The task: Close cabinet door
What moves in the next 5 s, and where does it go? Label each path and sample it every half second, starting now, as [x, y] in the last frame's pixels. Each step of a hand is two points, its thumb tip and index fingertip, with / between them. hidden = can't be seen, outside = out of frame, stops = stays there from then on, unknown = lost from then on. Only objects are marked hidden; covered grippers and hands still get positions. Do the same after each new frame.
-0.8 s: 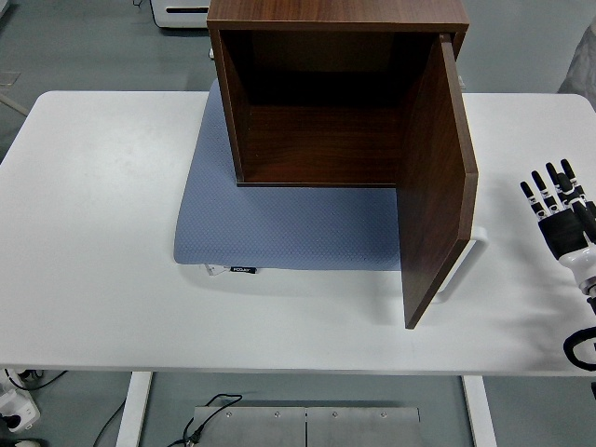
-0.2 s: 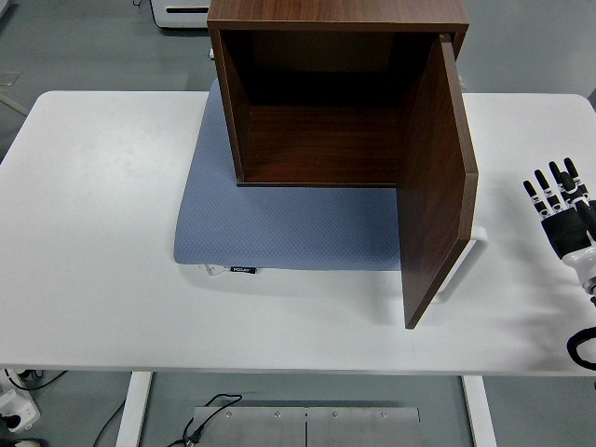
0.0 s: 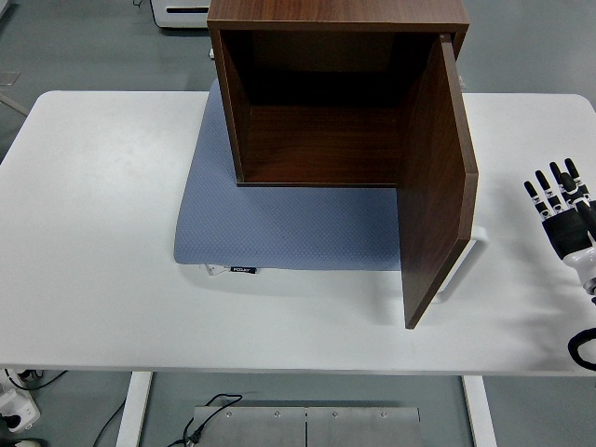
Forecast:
wooden cabinet door with white handle: [435, 182] [435, 182] [435, 182] [435, 182] [435, 182] [435, 182] [435, 182] [435, 182] [426, 180] [390, 166] [356, 147]
black and white robot hand: [565, 173]/[568, 159] [568, 178]/[571, 163] [586, 179]/[587, 160] [594, 185]/[594, 162] [594, 195]/[594, 165] [594, 213]/[594, 169] [574, 239]/[576, 185] [514, 253]/[516, 193] [454, 247]/[454, 185] [415, 238]/[405, 172] [378, 234]/[362, 166]

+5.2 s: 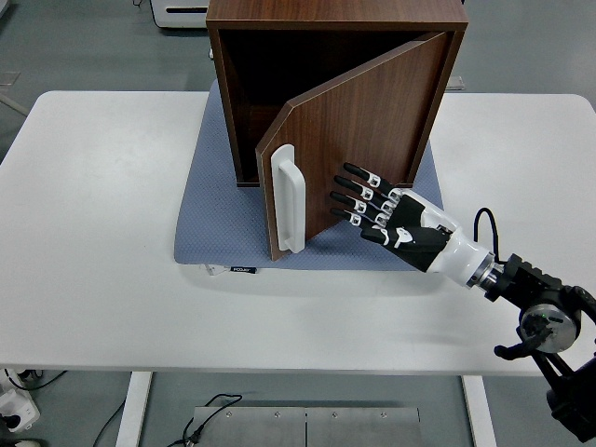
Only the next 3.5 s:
wooden cabinet door with white handle: [346, 140] [336, 122] [335, 113] [335, 108] stops
black and white robot hand: [362, 233]/[346, 166] [342, 192]/[327, 130] [319, 173]/[306, 117] [341, 152]/[328, 103] [375, 121]/[373, 88] [370, 138]/[365, 100] [360, 169]/[352, 119] [409, 185]/[402, 131]

